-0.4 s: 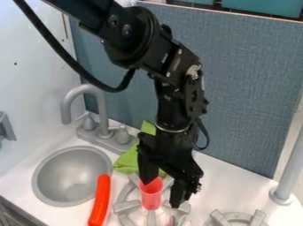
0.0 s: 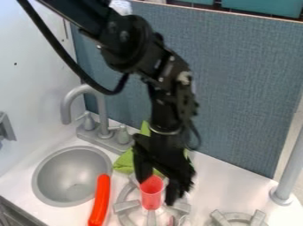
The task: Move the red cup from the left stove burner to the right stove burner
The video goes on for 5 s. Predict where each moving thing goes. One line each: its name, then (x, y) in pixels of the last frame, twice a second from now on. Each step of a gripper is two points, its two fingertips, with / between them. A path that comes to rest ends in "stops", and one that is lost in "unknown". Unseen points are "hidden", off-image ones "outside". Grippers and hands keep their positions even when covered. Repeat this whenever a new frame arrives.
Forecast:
red plastic cup: (151, 193) (150, 194) (148, 194) (148, 194) (156, 191) (174, 181) (204, 199) (231, 218) (240, 222) (245, 223) (248, 223)
black robot gripper: (143, 181)/(169, 204) (142, 187)/(167, 208) (141, 192)/(165, 211) (145, 198)/(161, 212) (157, 199)/(165, 206) (178, 191)/(182, 196) (208, 211)/(212, 215) (234, 224)/(239, 224) (243, 224)/(247, 224) (247, 224)/(255, 224) (245, 224)/(267, 224)

